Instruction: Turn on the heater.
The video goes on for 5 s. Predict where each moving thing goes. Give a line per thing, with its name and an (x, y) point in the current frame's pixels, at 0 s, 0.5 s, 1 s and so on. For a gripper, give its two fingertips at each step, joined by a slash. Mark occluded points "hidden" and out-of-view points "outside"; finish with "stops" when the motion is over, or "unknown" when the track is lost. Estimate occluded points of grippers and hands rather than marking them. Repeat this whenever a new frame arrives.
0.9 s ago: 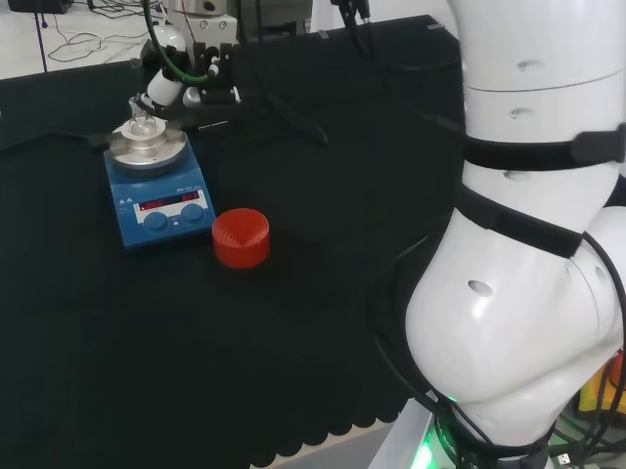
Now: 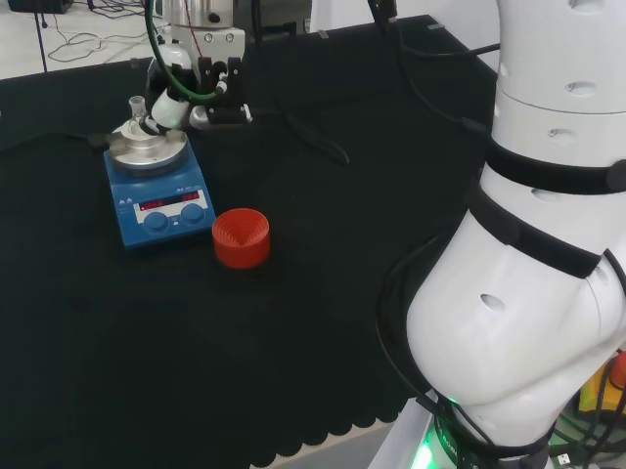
robot gripper: (142, 124)/(160, 133) (159, 157)/(179, 164) (171, 183)/(191, 189) (176, 203)/(198, 208) (173, 219)/(196, 224) (173, 231)/(195, 234) stops

